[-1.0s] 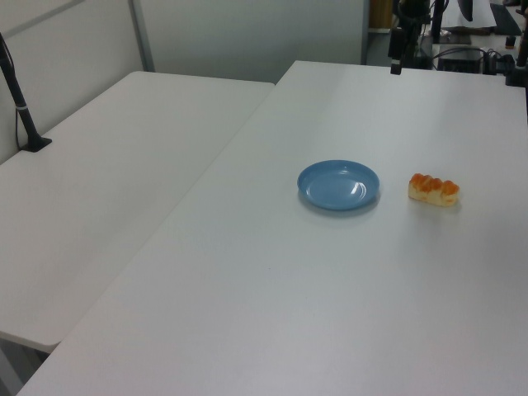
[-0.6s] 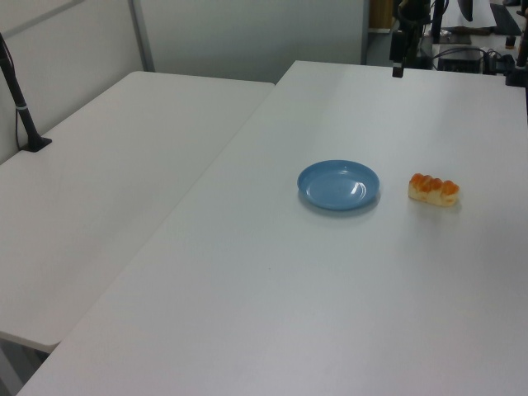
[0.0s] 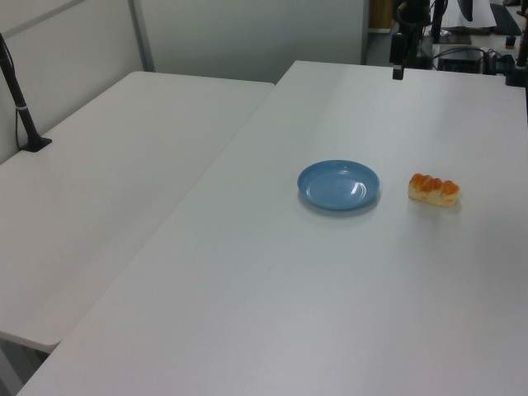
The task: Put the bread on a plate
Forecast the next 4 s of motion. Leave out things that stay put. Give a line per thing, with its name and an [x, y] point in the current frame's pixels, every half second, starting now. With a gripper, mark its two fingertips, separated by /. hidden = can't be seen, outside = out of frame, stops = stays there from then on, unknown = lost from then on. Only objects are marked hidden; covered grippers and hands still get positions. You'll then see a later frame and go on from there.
orange-topped bread: [434, 190] [434, 190] [434, 190] [433, 190] [422, 176] [386, 148] [352, 159] [334, 178] [330, 179]
gripper: [410, 64]/[399, 80] [424, 99]/[416, 117] [439, 154]/[434, 174] [437, 178]/[432, 199] [427, 180]/[424, 188] [385, 139]/[382, 143] [351, 163]/[345, 168] [350, 148]/[330, 165] [385, 85]/[365, 101]

